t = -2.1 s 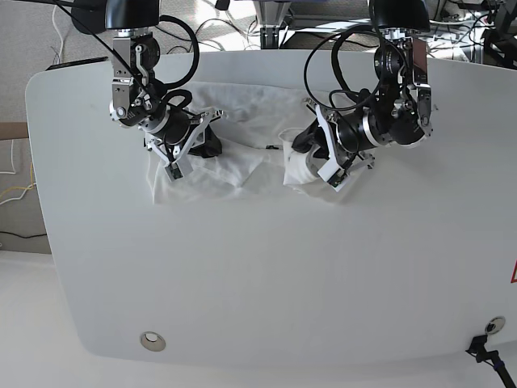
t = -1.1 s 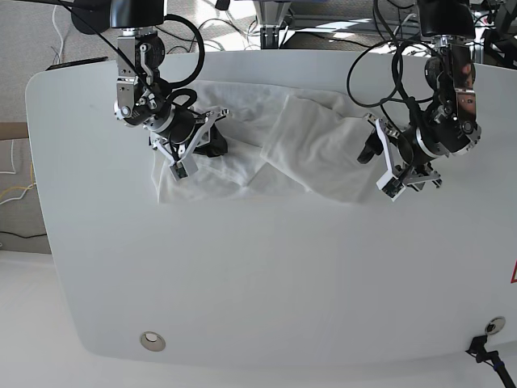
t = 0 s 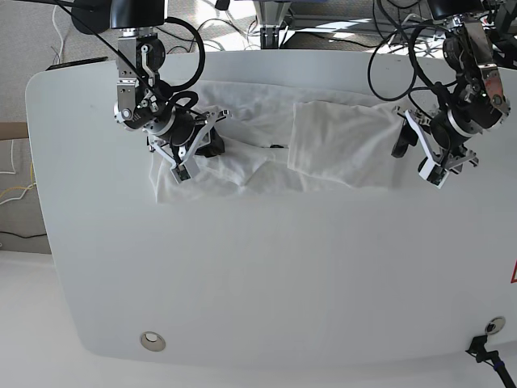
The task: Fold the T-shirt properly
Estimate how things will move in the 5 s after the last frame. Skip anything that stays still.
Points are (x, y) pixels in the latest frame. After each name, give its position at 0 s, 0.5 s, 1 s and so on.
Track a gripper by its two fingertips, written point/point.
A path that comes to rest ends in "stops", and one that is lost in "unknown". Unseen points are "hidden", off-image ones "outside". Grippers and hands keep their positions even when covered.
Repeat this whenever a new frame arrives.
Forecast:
white T-shirt: (273, 140) (271, 140) (269, 140) (270, 140) (271, 140) (289, 141) (312, 143) (327, 145) (336, 147) (343, 145) (346, 144)
robot's left gripper: (419, 172)/(397, 159) (392, 164)/(392, 164) (376, 155)/(376, 155) (381, 155)/(381, 155) (381, 154)/(381, 154) (381, 154)/(381, 154) (381, 154)/(381, 154) (381, 153)/(380, 153) (381, 155)/(381, 155) (441, 173)/(424, 165) (507, 184)/(481, 178)
robot's right gripper: (221, 156)/(216, 158) (219, 156)/(215, 158) (198, 187)/(162, 189) (149, 159)/(125, 146) (190, 160)/(165, 151) (192, 154)/(179, 149) (241, 158)/(239, 158) (315, 178)/(313, 179) (352, 171)/(350, 172) (359, 172)/(350, 175) (388, 176)/(379, 181)

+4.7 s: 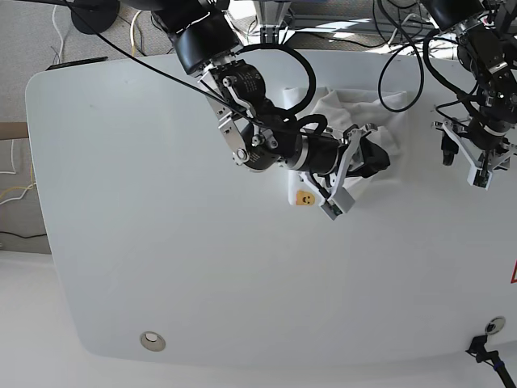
white T-shirt: (346, 144) (346, 144) (346, 144) (345, 145) (347, 145) (349, 146) (350, 147) (351, 149) (339, 147) (327, 146) (315, 145)
robot's left gripper: (477, 175)/(451, 167) (507, 184)/(481, 178) (503, 183)/(476, 176) (504, 180)/(477, 173) (503, 180)/(476, 173) (476, 184)/(450, 175) (396, 155)/(395, 154) (392, 150)/(392, 149) (345, 189)/(345, 189) (393, 172)/(393, 172) (377, 166)/(377, 165)
robot's right gripper: (381, 173)/(372, 177) (330, 198)/(321, 202) (297, 189)/(286, 194) (339, 172)/(330, 179) (387, 179)/(377, 187) (314, 191)/(304, 198) (319, 205)/(318, 206) (312, 183)/(311, 184) (279, 176)/(278, 177) (310, 219)/(309, 220) (288, 192)/(287, 192)

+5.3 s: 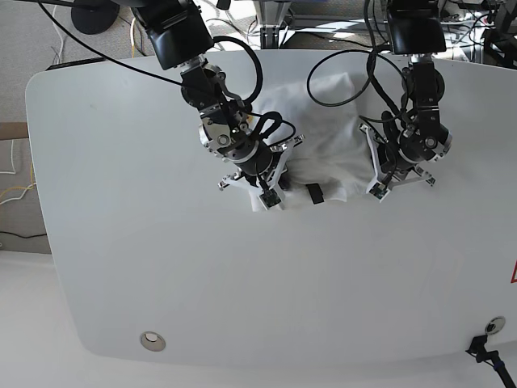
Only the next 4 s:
white T-shirt: (307, 144) (307, 144) (305, 148) (294, 164) (286, 168) stops
robot's left gripper: (378, 172)/(378, 172) (401, 180)/(401, 180) (339, 148)/(339, 148) (354, 173)/(354, 173) (405, 198)/(405, 198) (389, 130)/(388, 130) (399, 30)/(399, 30) outside outside
robot's right gripper: (283, 190)/(283, 190) (289, 198)/(288, 198) (281, 162)/(280, 163) (267, 183)/(267, 183) (259, 189)/(258, 189) (187, 113)/(186, 113) (182, 24)/(181, 24) outside outside

